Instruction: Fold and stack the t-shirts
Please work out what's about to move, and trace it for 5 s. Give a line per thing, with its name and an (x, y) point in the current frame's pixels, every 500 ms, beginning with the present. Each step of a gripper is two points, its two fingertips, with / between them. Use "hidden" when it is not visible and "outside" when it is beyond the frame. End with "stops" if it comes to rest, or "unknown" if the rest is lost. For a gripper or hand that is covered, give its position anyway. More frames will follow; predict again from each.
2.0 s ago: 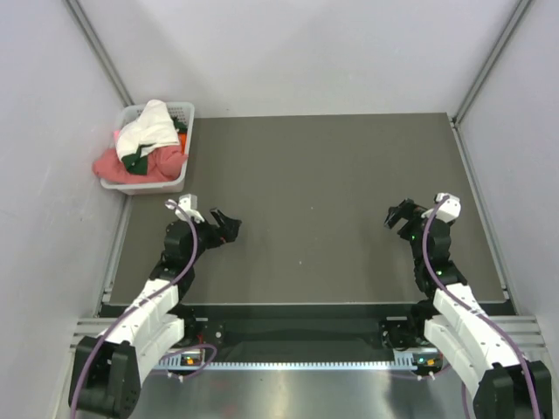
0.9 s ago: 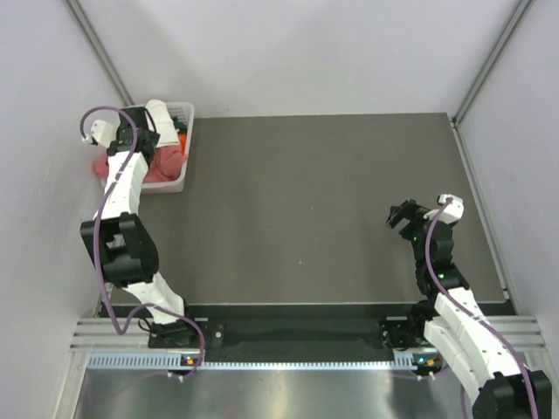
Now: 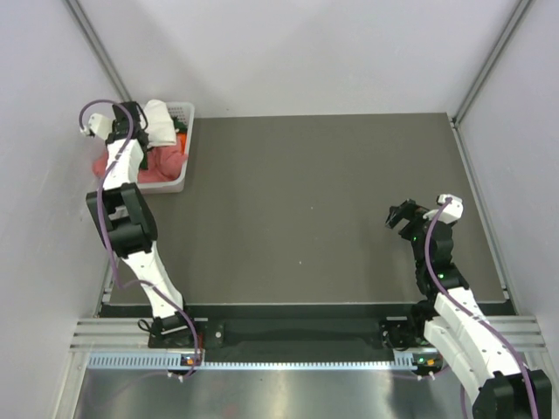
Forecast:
white and green t-shirt: (148, 135) (155, 124) (319, 124) (317, 173) (312, 223) (316, 219) (321, 207) (431, 141) (330, 177) (350, 197) (360, 204)
robot's left gripper: (136, 149)/(136, 149) (164, 115)/(164, 115) (260, 70)/(260, 70) (250, 193)/(267, 176) (253, 222)/(275, 215) (246, 229)/(268, 226) (235, 226)/(258, 223) (232, 224)/(256, 221) (254, 223)/(276, 225) (280, 259)/(301, 268) (286, 276)/(309, 286)
robot's right gripper: (393, 206)/(421, 218) (392, 207)/(420, 218) (392, 207)/(420, 218) (383, 210)/(410, 216) (370, 229)/(386, 232) (358, 252)/(371, 257) (377, 181)/(378, 181) (342, 74)/(343, 74) (367, 80)/(369, 80) (390, 118)/(391, 118) (399, 113)/(401, 113)

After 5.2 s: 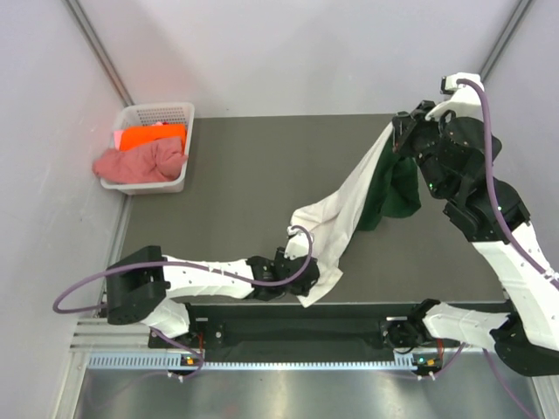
white and green t-shirt: (358, 205) (351, 199) (335, 187) (320, 176) (325, 239) (322, 182) stops
robot's left gripper: (288, 274)/(307, 281) (294, 275)/(294, 275) (263, 220)/(263, 220) (180, 144)/(180, 144) (200, 169)/(200, 169) (230, 128)/(245, 122) (213, 164)/(237, 153) (208, 221)/(231, 210) (209, 218)/(231, 206) stops
robot's right gripper: (399, 116)/(400, 116) (419, 124)/(420, 124) (426, 145)/(427, 146) (458, 151)/(459, 151) (466, 159)/(467, 160) (416, 118)/(440, 133) (403, 165)/(427, 180) (399, 238)/(415, 248) (393, 242)/(400, 247) (395, 245)/(396, 245) (391, 210)/(396, 213)

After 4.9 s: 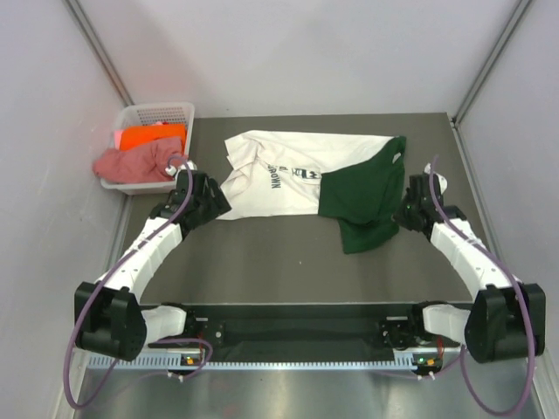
robot's left gripper: (206, 217)/(227, 206) (208, 217)/(230, 206) (212, 214)/(234, 203) (215, 215)/(236, 205) (214, 216)/(236, 206) (215, 220)/(237, 210) (213, 222)/(235, 212) (214, 225)/(234, 215) (214, 230)/(233, 221) (214, 222)/(227, 215) (220, 215)/(220, 215)
robot's right gripper: (395, 218)/(396, 219) (386, 210)/(407, 220) (386, 210)/(406, 222) (372, 208)/(391, 219) (375, 226)/(395, 238) (395, 242)/(410, 253) (396, 246)/(407, 255) (396, 251)/(397, 251) (404, 247)/(405, 247) (402, 247)/(402, 247) (400, 246)/(400, 246)

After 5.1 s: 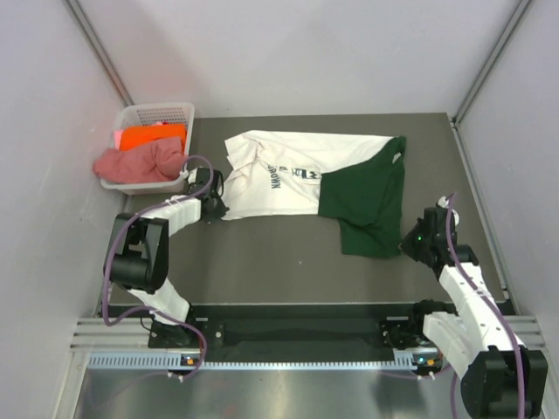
white and green t-shirt: (322, 182) (326, 169) (343, 185) (330, 254) (319, 177) (340, 67) (323, 152) (320, 183) (318, 189) (318, 182) (317, 179)
robot's left gripper: (221, 215)/(221, 215) (224, 166)/(224, 166) (171, 120)/(171, 120) (171, 96)/(171, 96) (205, 70)/(205, 70) (182, 47)/(182, 47) (219, 165)/(219, 165) (214, 219)/(214, 219) (215, 228)/(215, 228) (213, 212)/(213, 212) (217, 200)/(217, 200)
robot's right gripper: (400, 245)/(400, 245) (408, 148)/(409, 149) (522, 143)/(523, 143) outside (439, 33)/(440, 34) (510, 10)/(510, 10) (434, 167)/(435, 168) (435, 208)/(435, 209) (416, 211)/(417, 211) (418, 176)/(419, 176) (414, 158)/(414, 158)

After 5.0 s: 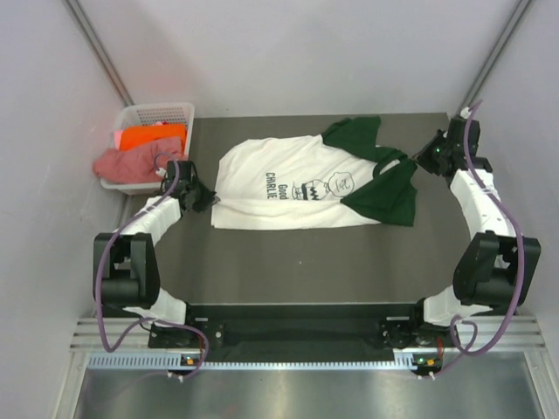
robot's left gripper: (217, 200)/(217, 200) (217, 196)/(217, 196) (213, 197)/(221, 186) (203, 210)/(217, 191) (205, 228)/(217, 210) (210, 231)/(219, 213) (215, 223)/(222, 207) (221, 213)/(221, 213) (208, 223)/(217, 207) (213, 232)/(221, 221) (220, 222)/(221, 220)
robot's right gripper: (414, 158)/(414, 158) (408, 147)/(408, 148) (394, 120)/(414, 135) (397, 174)/(413, 188) (397, 209)/(406, 220) (403, 204)/(409, 213) (407, 200)/(407, 200) (409, 198)/(409, 198) (416, 194)/(416, 194) (415, 197)/(415, 197) (414, 200)/(414, 200)

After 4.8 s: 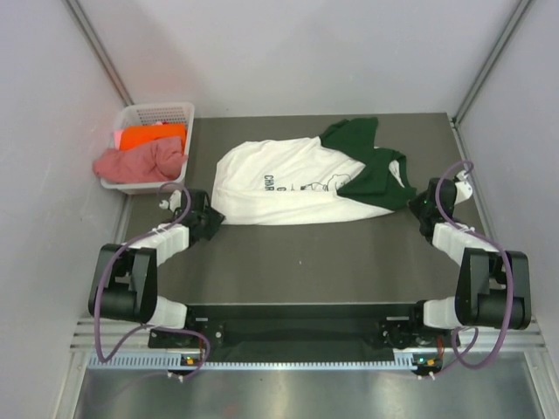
white and green t-shirt: (312, 176) (312, 176) (315, 166) (318, 163) (322, 181) (324, 188) (321, 170) (318, 175) (316, 207) (314, 213) (313, 217)
robot's left gripper: (217, 227)/(223, 218) (219, 218)/(219, 218) (211, 186)/(211, 186) (190, 146)/(190, 146) (150, 125)/(150, 125) (189, 105)/(189, 105) (177, 86)/(177, 86) (204, 197)/(204, 197) (197, 242)/(200, 238) (186, 243)/(204, 221) (199, 191)/(212, 178)
robot's right gripper: (414, 200)/(414, 200) (414, 202)/(415, 202) (429, 173)/(429, 174) (449, 148)/(449, 149) (497, 133)/(498, 134) (451, 91)/(451, 91) (459, 59)/(460, 60) (426, 200)/(426, 200) (435, 225)/(444, 237) (435, 214)/(449, 228) (402, 151)/(417, 159)

